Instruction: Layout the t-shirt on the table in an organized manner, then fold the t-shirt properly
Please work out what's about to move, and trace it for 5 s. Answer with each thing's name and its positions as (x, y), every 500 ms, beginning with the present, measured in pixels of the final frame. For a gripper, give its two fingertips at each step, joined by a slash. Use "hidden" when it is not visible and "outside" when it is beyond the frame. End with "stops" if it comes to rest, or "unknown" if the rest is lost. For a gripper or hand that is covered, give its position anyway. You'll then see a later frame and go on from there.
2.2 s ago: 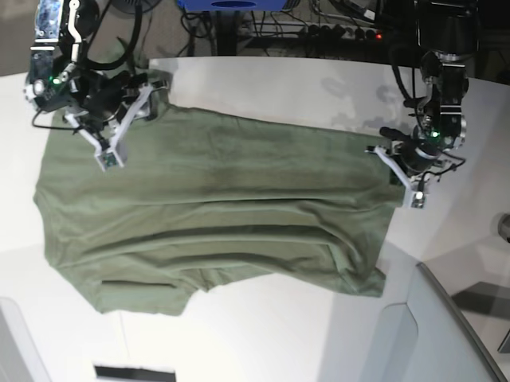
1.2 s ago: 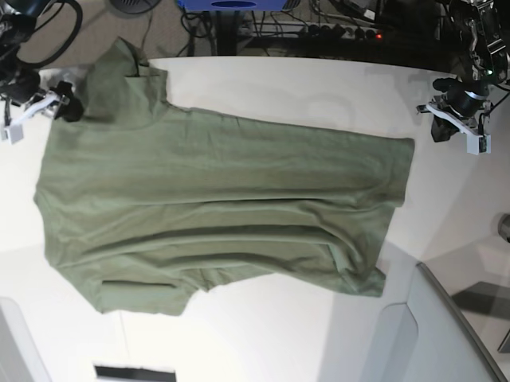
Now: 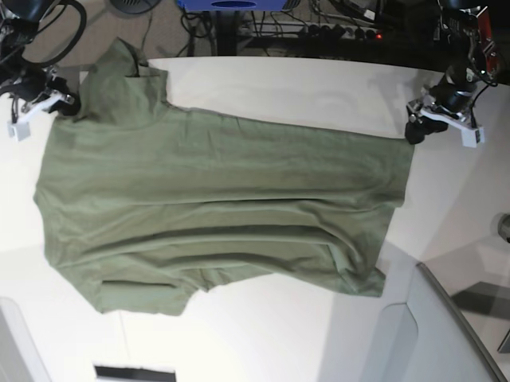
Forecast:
green t-shirt: (201, 193) (201, 193) (201, 193) (202, 192) (206, 187) (210, 182) (211, 179) (207, 181) (207, 196) (208, 205) (209, 207)
robot's left gripper: (432, 132)/(411, 141) (417, 143)/(396, 153) (404, 145)/(401, 146) (407, 142)/(406, 142) (401, 119)/(400, 119) (397, 102)/(396, 102) (398, 91)/(397, 92) (397, 117)/(396, 117) (399, 155)/(397, 155) (396, 173)/(395, 173) (394, 171)/(392, 171)
robot's right gripper: (78, 113)/(78, 113) (78, 113)/(78, 113) (78, 113)/(78, 113) (59, 115)/(59, 115) (58, 108)/(58, 108) (49, 111)/(49, 111) (47, 112)/(46, 112) (37, 131)/(37, 131) (45, 158)/(44, 158) (51, 182)/(50, 182) (61, 195)/(61, 195)

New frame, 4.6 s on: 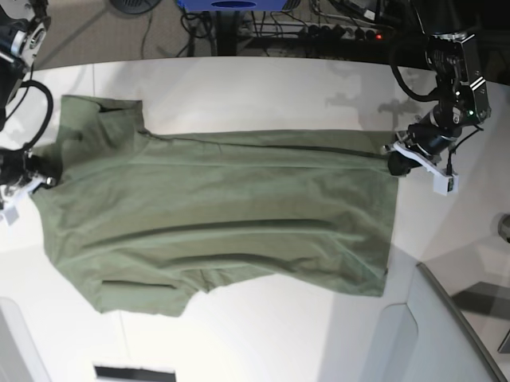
robot's left gripper: (395, 171)/(394, 172) (394, 172)/(393, 172) (394, 172)/(393, 172) (396, 169)/(395, 170) (397, 171)/(396, 172) (467, 172)/(437, 181) (467, 144)/(437, 152) (464, 136)/(438, 142) (460, 137)/(442, 141) (460, 132)/(442, 136) (458, 126)/(440, 131)
robot's right gripper: (57, 185)/(57, 185) (60, 197)/(60, 196) (59, 197)/(58, 197) (55, 196)/(55, 196) (64, 199)/(48, 190) (62, 175)/(44, 168) (73, 130)/(56, 121) (79, 125)/(73, 122) (82, 183)/(82, 183) (113, 241)/(112, 240) (126, 260)/(109, 250)

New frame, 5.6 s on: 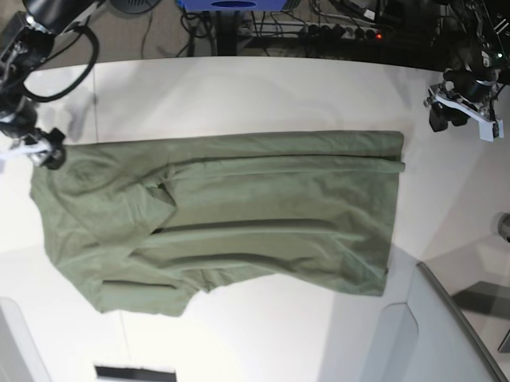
green t-shirt: (214, 212) (214, 212) (214, 212) (214, 212) (214, 212) (214, 212) (214, 212) (214, 211) (221, 212) (223, 202) (223, 193)
robot's left gripper: (454, 123)/(436, 128) (447, 118)/(430, 124) (438, 109)/(421, 115) (426, 121)/(402, 133) (409, 138)/(398, 146) (391, 146)/(380, 153) (399, 140)/(387, 147) (394, 141)/(393, 142) (416, 175)/(415, 176) (412, 136)/(411, 136) (411, 121)/(410, 122)
robot's right gripper: (62, 174)/(43, 158) (51, 174)/(42, 154) (54, 165)/(53, 163) (54, 164)/(54, 163) (55, 164)/(54, 163) (54, 164)/(54, 163) (54, 164)/(54, 163) (54, 164)/(54, 163) (49, 184)/(49, 183) (51, 158)/(50, 157) (52, 134)/(52, 134)

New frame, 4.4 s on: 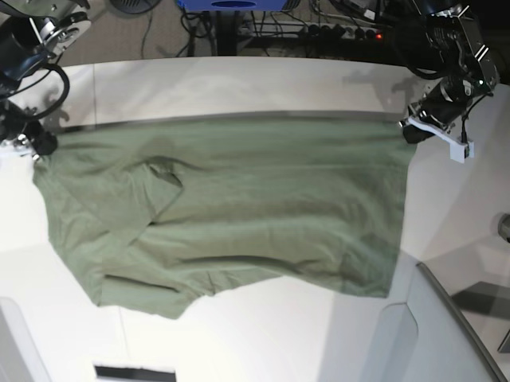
green t-shirt: (223, 204) (223, 195) (222, 187) (222, 181) (222, 177) (223, 177) (228, 175) stops
robot's left gripper: (412, 140)/(411, 140) (411, 127)/(410, 128) (413, 109)/(412, 110) (413, 106)/(412, 107) (417, 103)/(415, 103) (416, 103)/(415, 103) (435, 93)/(406, 100) (501, 122)/(469, 136) (463, 169)/(451, 170) (459, 170)/(457, 171) (459, 170)/(456, 170)
robot's right gripper: (51, 157)/(51, 156) (52, 141)/(52, 140) (52, 124)/(52, 124) (51, 111)/(51, 111) (51, 104)/(51, 103) (52, 104)/(51, 103) (55, 115)/(44, 103) (7, 148)/outside (67, 243)/(51, 237) (66, 225)/(51, 218) (62, 221)/(61, 220)

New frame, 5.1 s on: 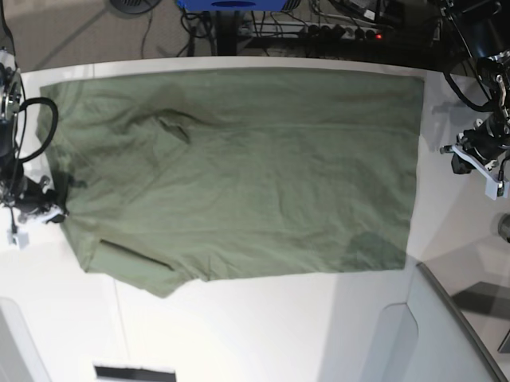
robot's left gripper: (459, 170)/(456, 170) (455, 169)/(452, 169) (452, 171)/(449, 171) (452, 169)/(449, 169) (455, 164)/(452, 165) (453, 167)/(451, 167) (453, 166)/(450, 166) (453, 166)/(451, 166) (453, 190)/(450, 191) (421, 198)/(402, 203) (407, 183)/(406, 183)
robot's right gripper: (63, 220)/(62, 220) (64, 217)/(62, 216) (75, 182)/(65, 180) (88, 236)/(70, 232) (97, 232)/(79, 227) (75, 225)/(58, 219) (91, 226)/(75, 219) (81, 221)/(79, 220) stops

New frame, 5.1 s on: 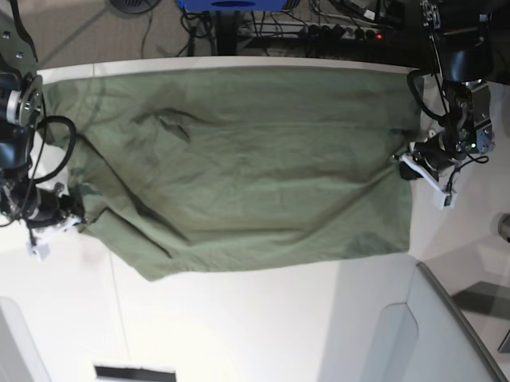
robot's left gripper: (406, 175)/(405, 175) (386, 169)/(385, 169) (408, 151)/(392, 147) (451, 189)/(426, 195) (418, 204)/(396, 213) (401, 209)/(394, 213) (393, 217)/(390, 219) (400, 237)/(399, 238) (408, 268)/(406, 268) (412, 270)/(411, 270) (413, 261)/(412, 261)
robot's right gripper: (81, 222)/(80, 221) (81, 221)/(81, 221) (82, 221)/(81, 220) (82, 221)/(81, 221) (81, 221)/(81, 220) (81, 218)/(80, 217) (81, 218)/(80, 217) (76, 238)/(75, 238) (72, 265)/(71, 265) (86, 265)/(85, 265) (78, 261)/(77, 261)

